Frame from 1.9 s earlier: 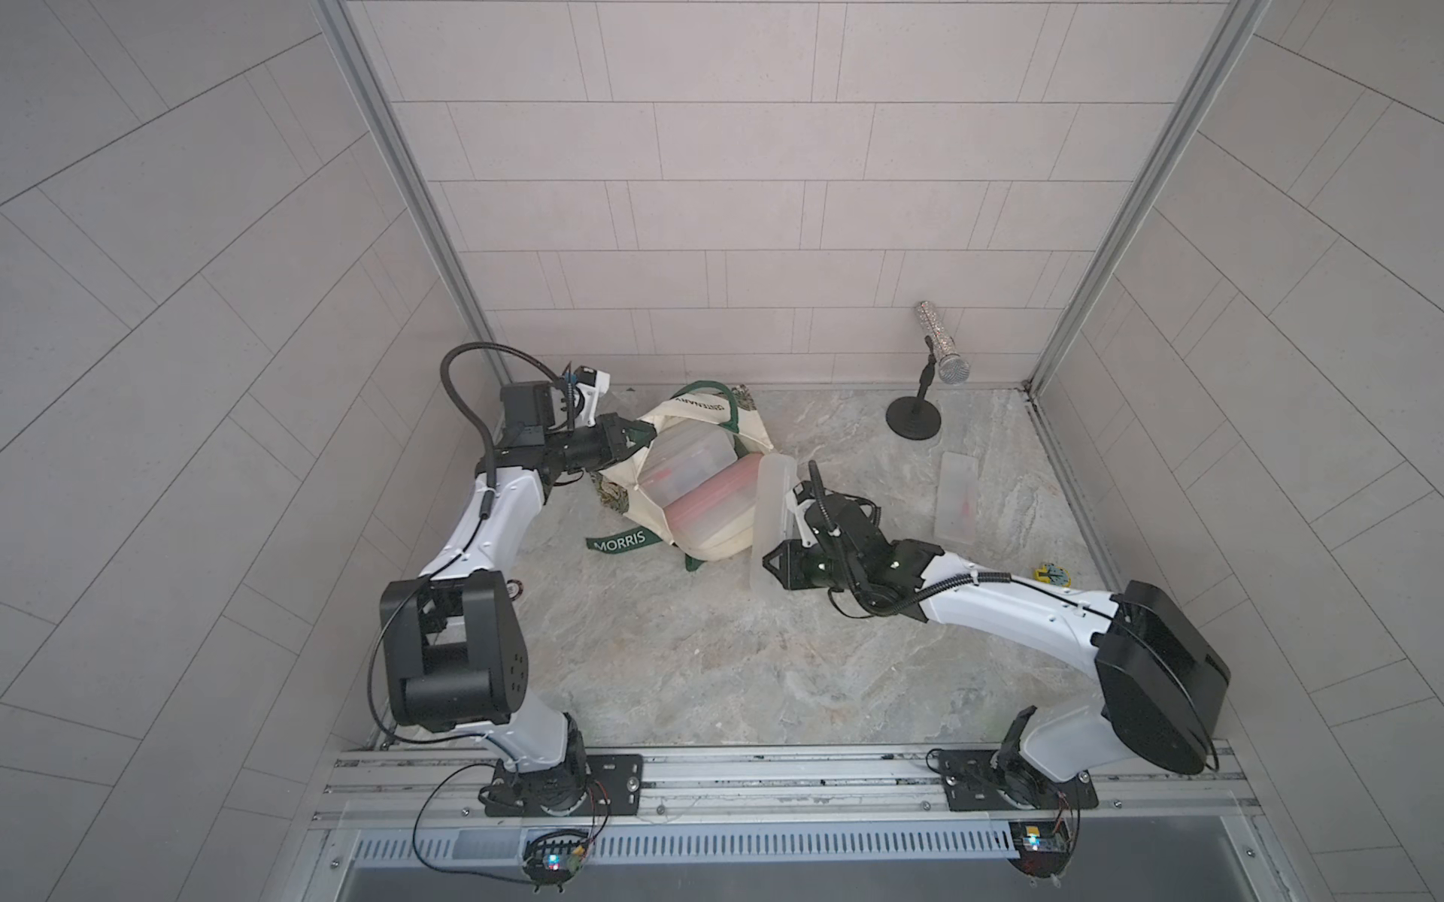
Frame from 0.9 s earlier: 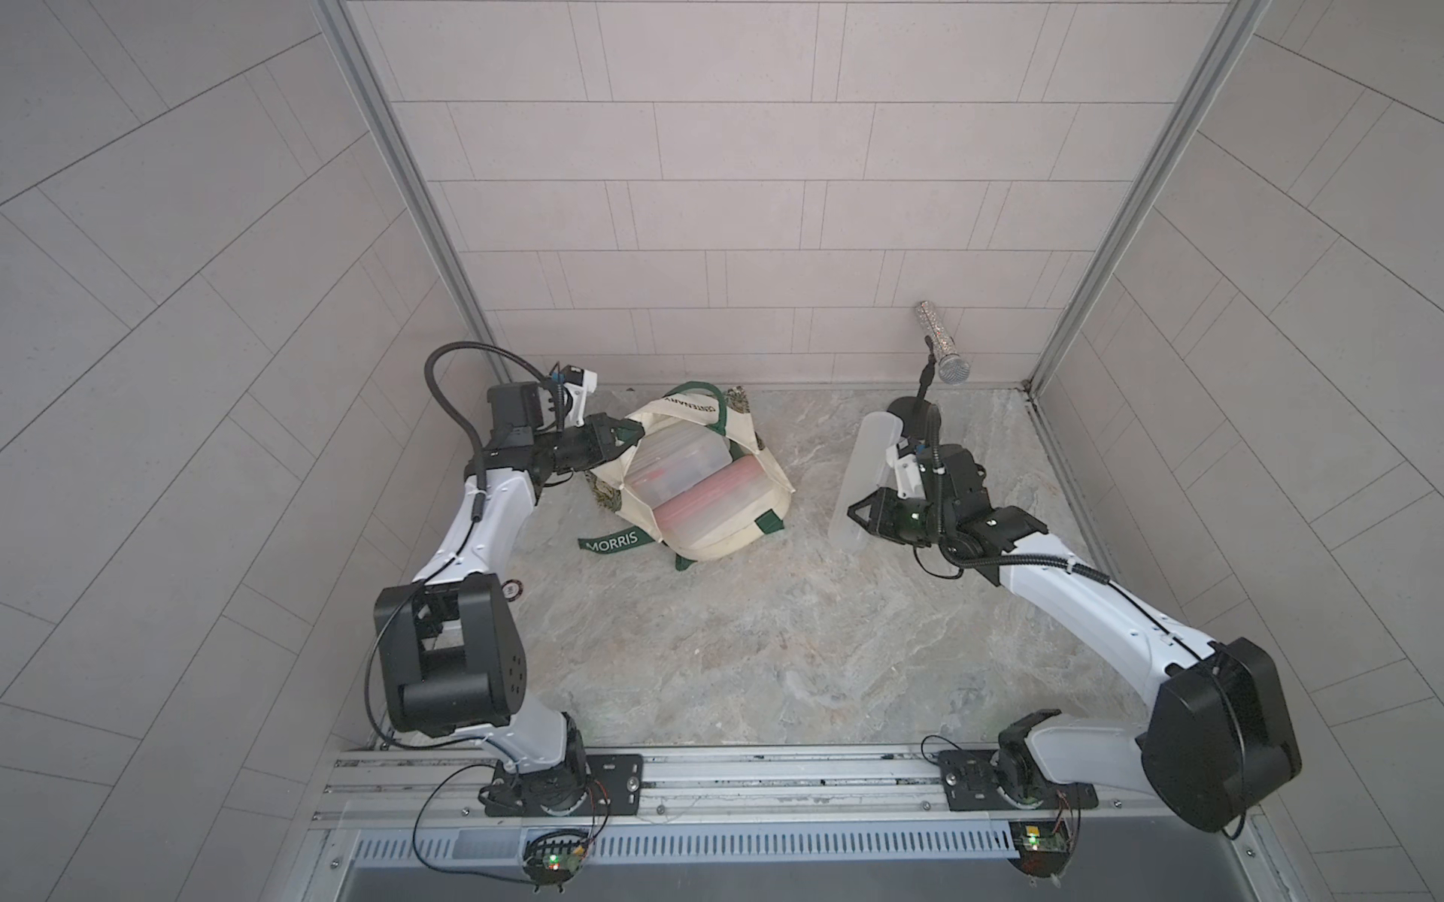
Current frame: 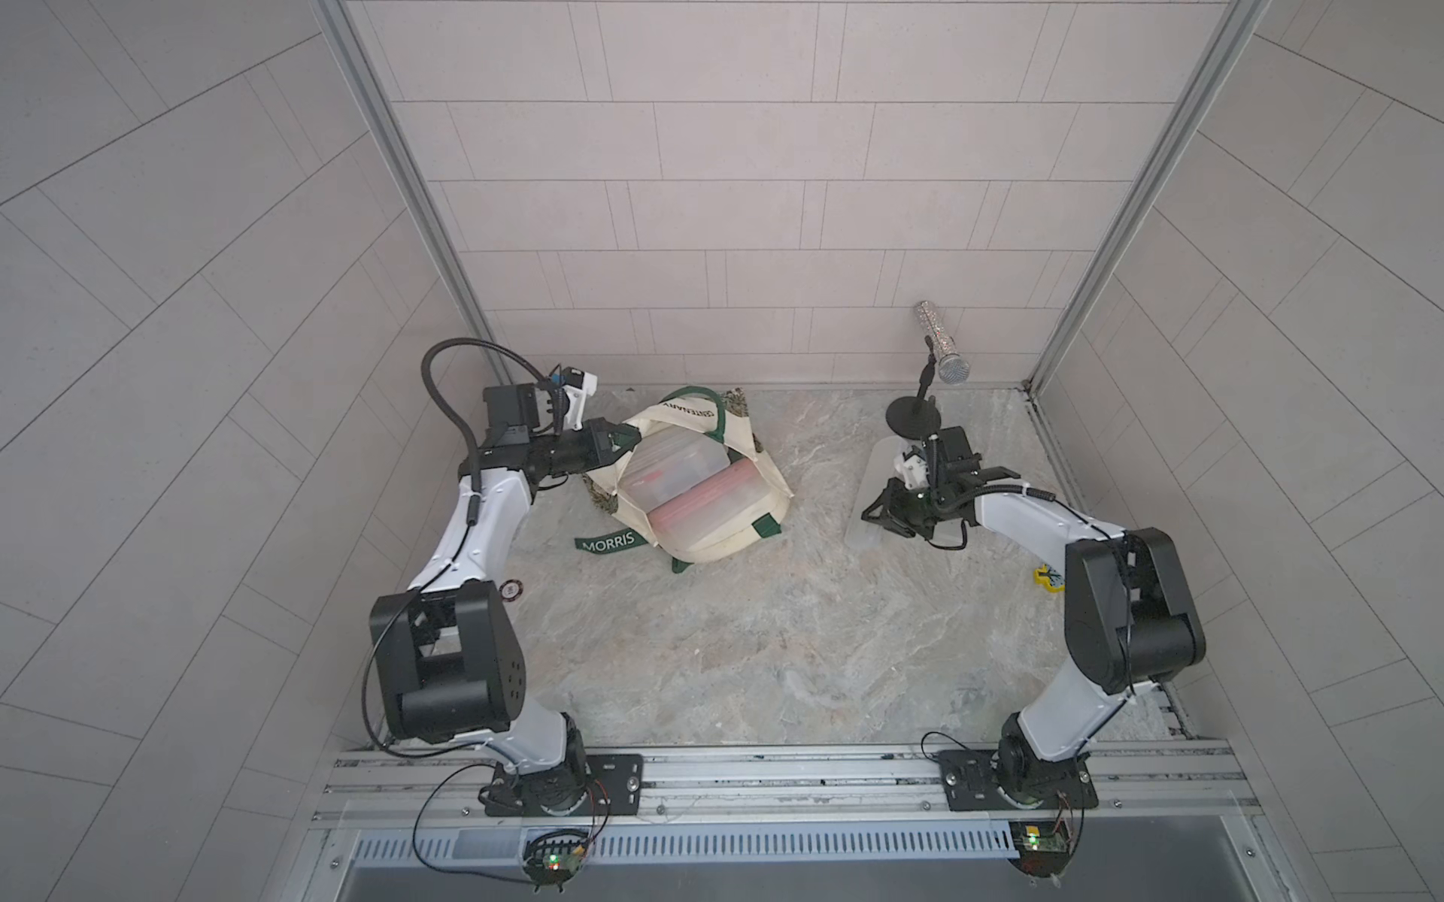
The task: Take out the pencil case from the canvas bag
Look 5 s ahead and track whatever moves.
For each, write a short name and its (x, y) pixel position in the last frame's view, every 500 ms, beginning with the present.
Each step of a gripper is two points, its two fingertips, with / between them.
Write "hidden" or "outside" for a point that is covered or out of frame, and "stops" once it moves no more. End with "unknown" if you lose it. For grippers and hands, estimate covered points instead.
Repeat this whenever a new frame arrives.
translucent white pencil case: (882, 485) (892, 485) (901, 486) (901, 490) (898, 492) (898, 492) (898, 494) (909, 500) stops
right gripper: (862, 514)/(866, 519) (869, 505)/(874, 510) (878, 500)/(882, 504) (886, 492)/(886, 508) (878, 473)/(871, 509) (860, 472)/(853, 508) (861, 475)/(854, 512) (883, 484)/(878, 520) (883, 486)/(880, 524) (859, 489)/(860, 528) (800, 493)/(810, 535)

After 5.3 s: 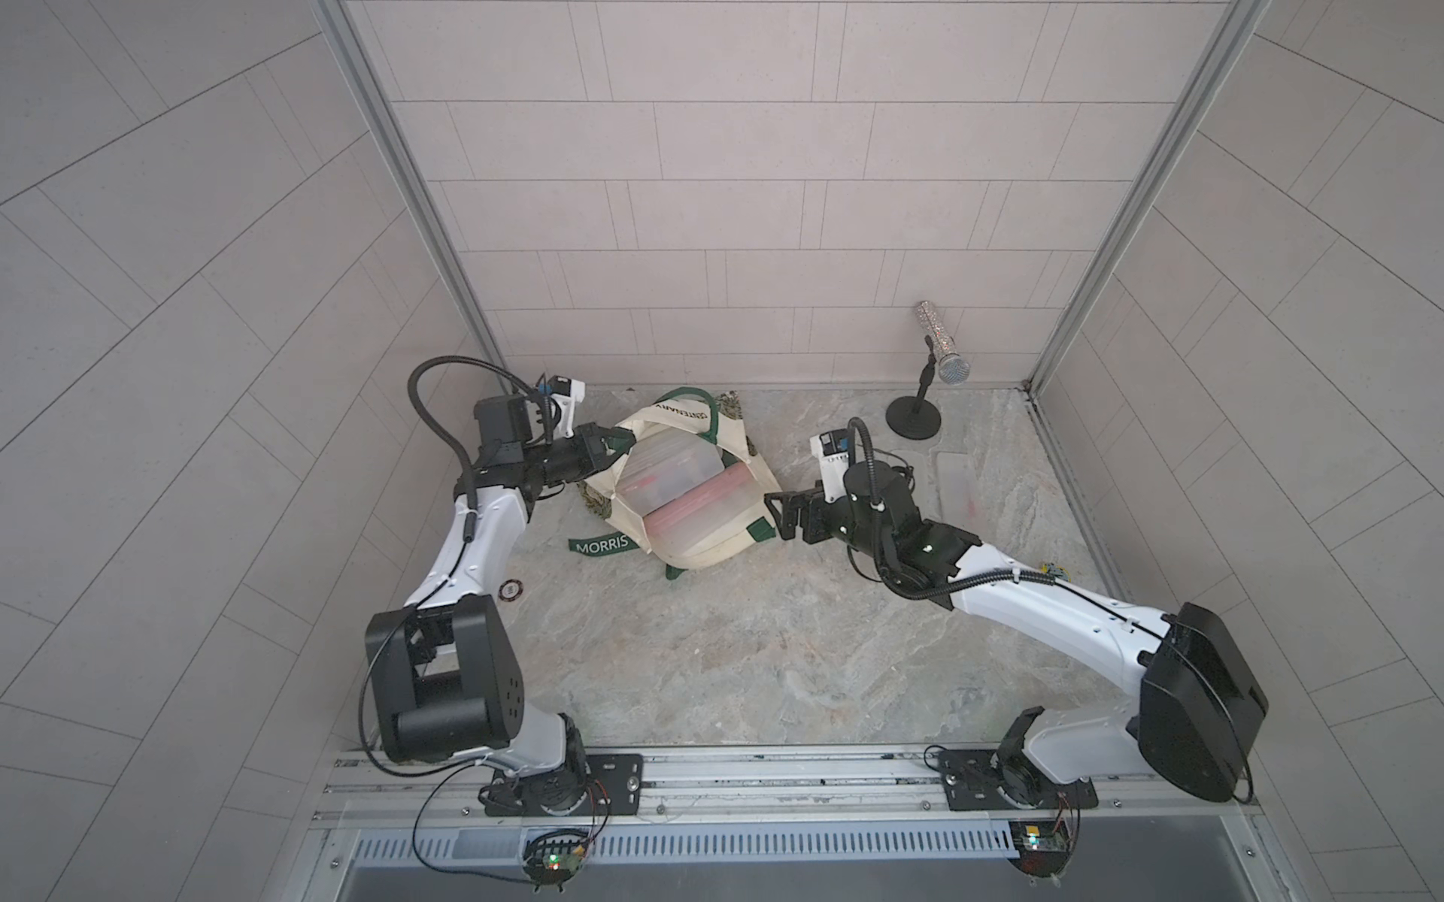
translucent white pencil case: (706, 516) (706, 516) (706, 516) (706, 516) (706, 516) (706, 516) (704, 512) (708, 506) (717, 511) (725, 520) (741, 534)
right gripper: (765, 496)/(781, 539) (708, 514)/(729, 559) (683, 524)/(702, 565) (684, 530)/(697, 567) (685, 531)/(694, 564) (678, 522)/(687, 552) (687, 513)/(694, 531) (695, 502)/(700, 511) (708, 510)/(712, 517) (715, 523)/(719, 529) (729, 538)/(734, 544)

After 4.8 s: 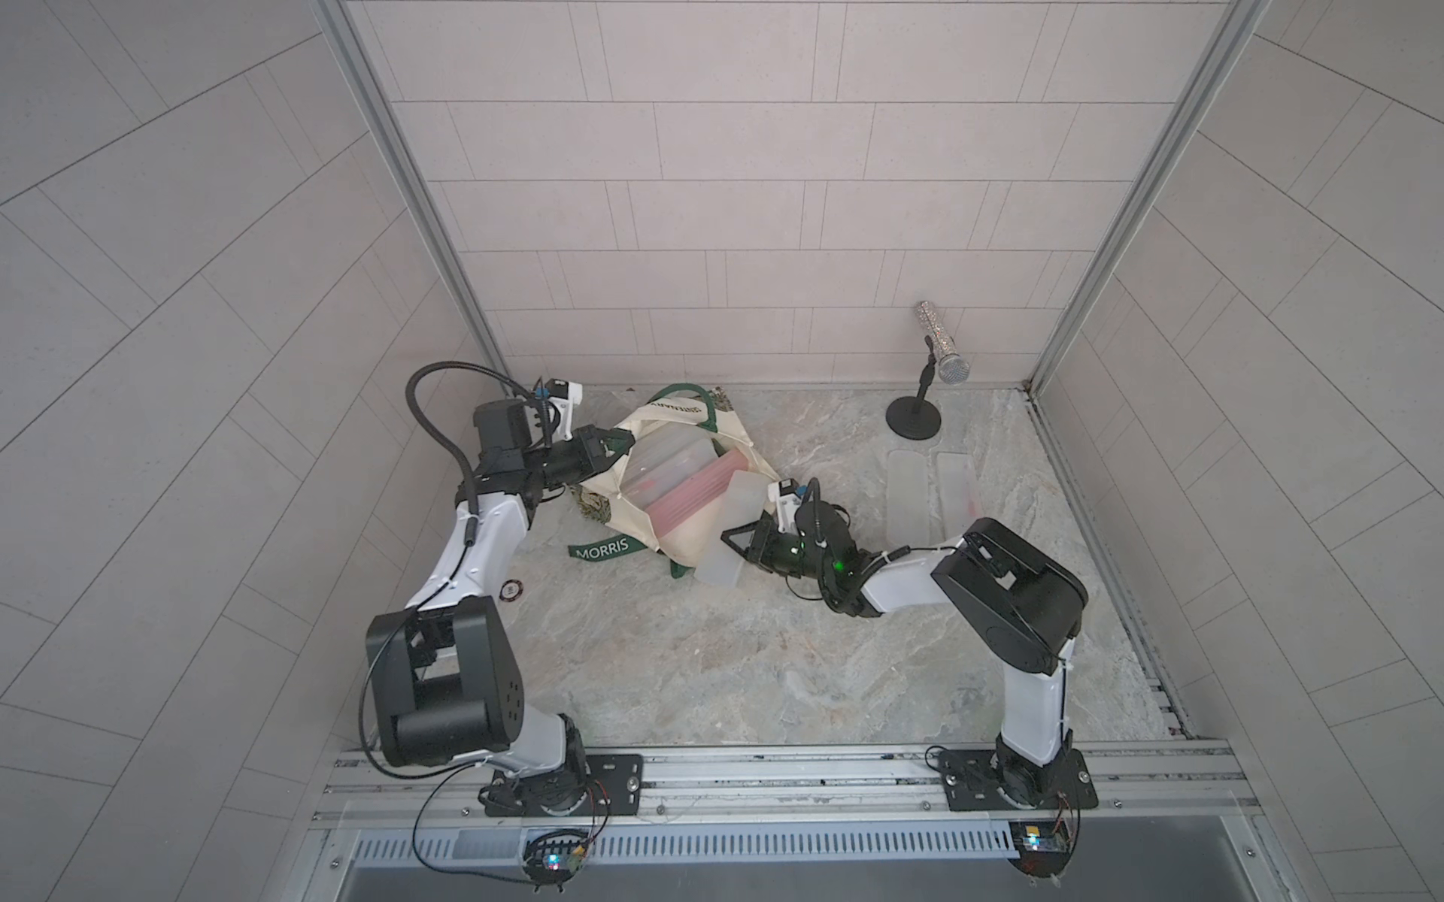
translucent white pencil case: (733, 530) (754, 541) (795, 543) (847, 531) (852, 517) (847, 509) (844, 493) (846, 482) stops
right gripper: (722, 532)/(726, 539) (740, 546)/(745, 552) (783, 549)/(786, 556) (835, 536)/(838, 543) (841, 523)/(843, 528) (830, 512)/(834, 516) (826, 493)/(831, 498) (826, 484)/(830, 488) (826, 479)/(830, 483) (830, 468)/(831, 481) (836, 456)/(832, 480)

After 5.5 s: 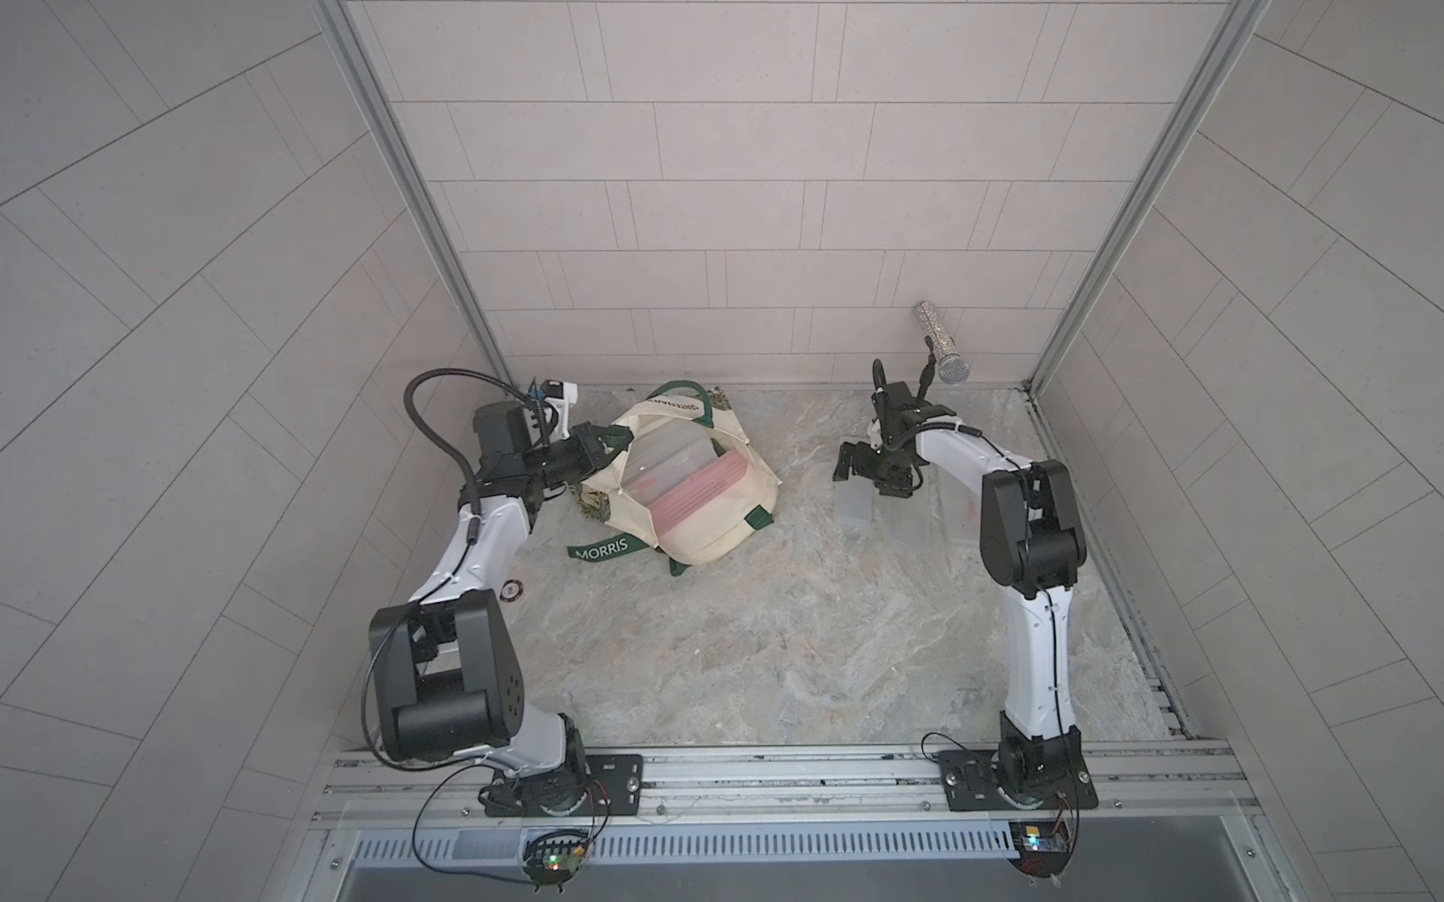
right gripper: (842, 444)/(833, 478) (836, 448)/(829, 483) (830, 451)/(826, 487) (830, 458)/(826, 494) (830, 442)/(826, 476) (832, 431)/(826, 466) (829, 426)/(822, 462) (812, 448)/(805, 486) (794, 469)/(787, 510) (749, 499)/(752, 542) (709, 524)/(719, 568)

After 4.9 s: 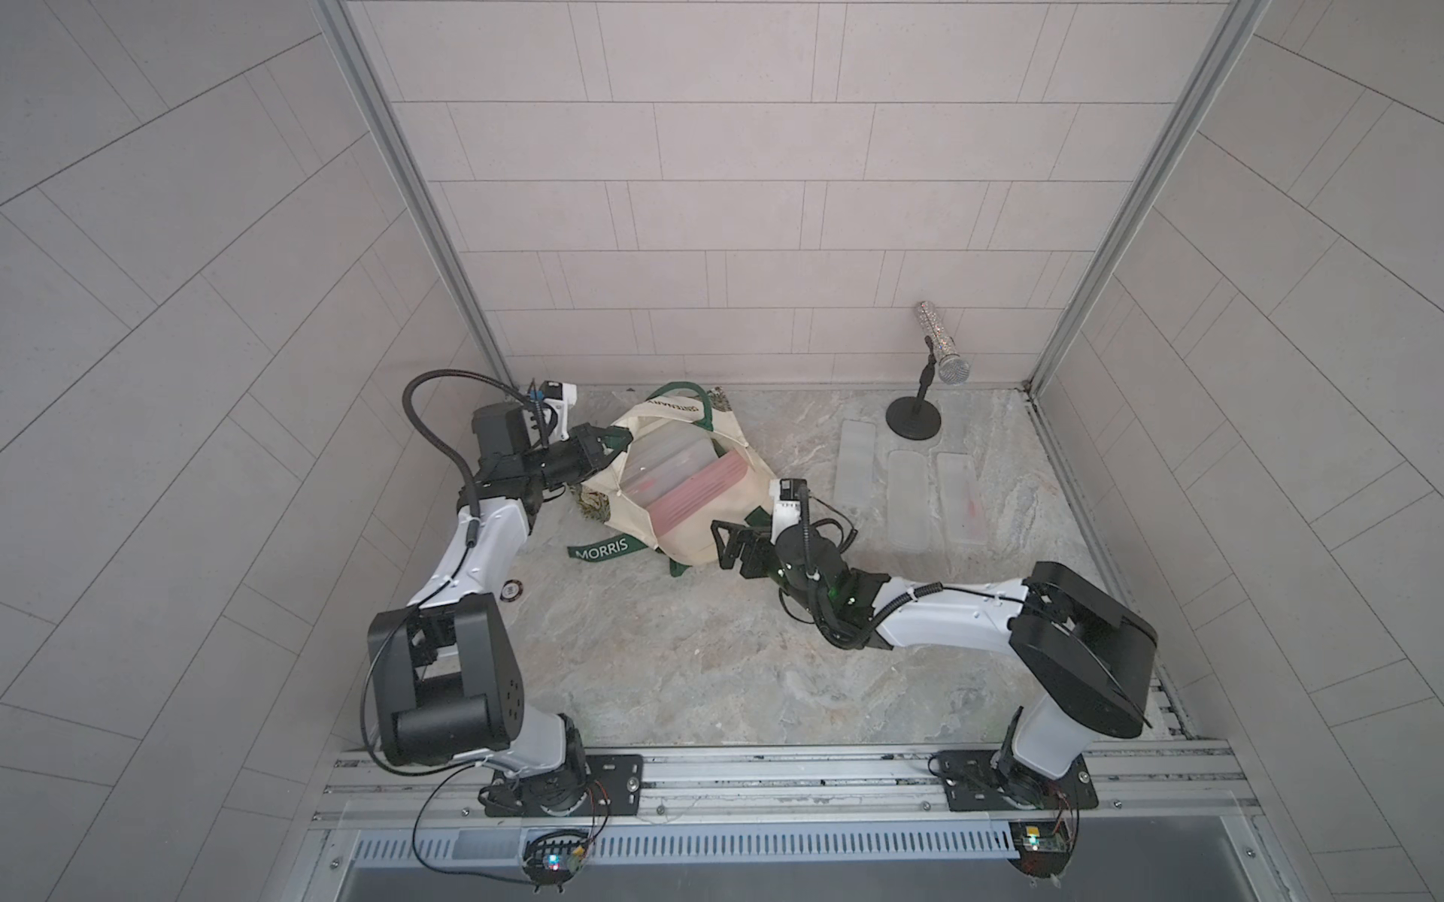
right gripper: (713, 523)/(724, 568) (690, 527)/(700, 566) (675, 523)/(683, 561) (673, 511)/(676, 546) (675, 500)/(676, 530) (673, 487)/(676, 516) (672, 475)/(676, 501) (681, 472)/(686, 495) (698, 487)/(704, 509) (704, 498)/(709, 522) (688, 495)/(694, 517)

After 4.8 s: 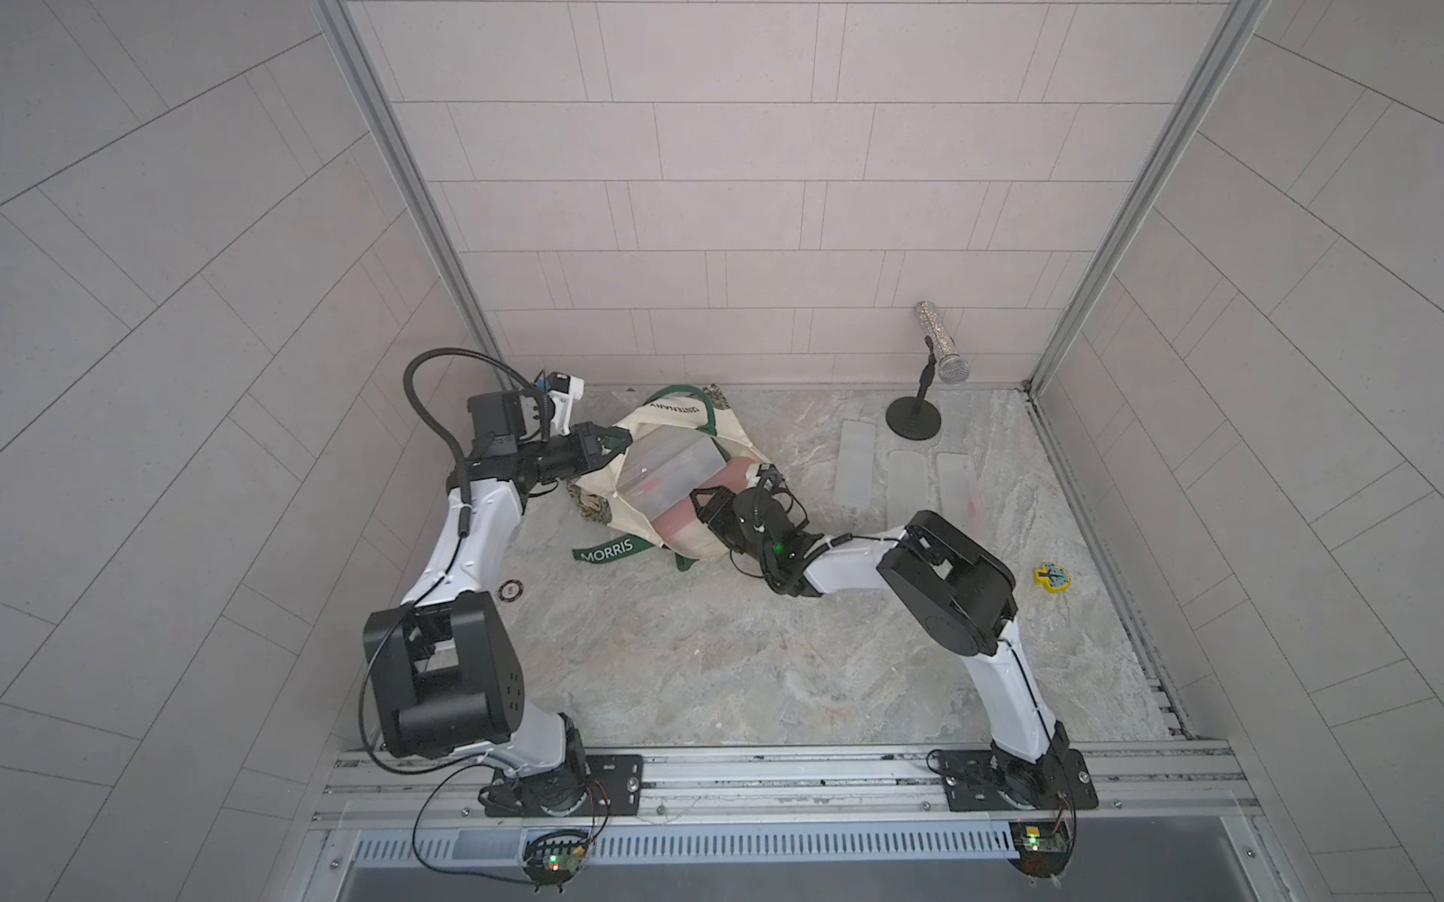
pink pencil case: (706, 501) (702, 507) (709, 505) (714, 505) (717, 515) (724, 530) (741, 542) (773, 551) (819, 557) (856, 579) (866, 602)
right gripper: (690, 492)/(697, 516) (684, 501)/(688, 519) (691, 506)/(695, 517) (697, 513)/(701, 520) (702, 527)/(706, 534) (711, 543)/(713, 550) (727, 557)/(730, 563) (759, 566)/(762, 573) (803, 571)/(806, 577) (838, 593)/(843, 599) (851, 616)/(855, 622)

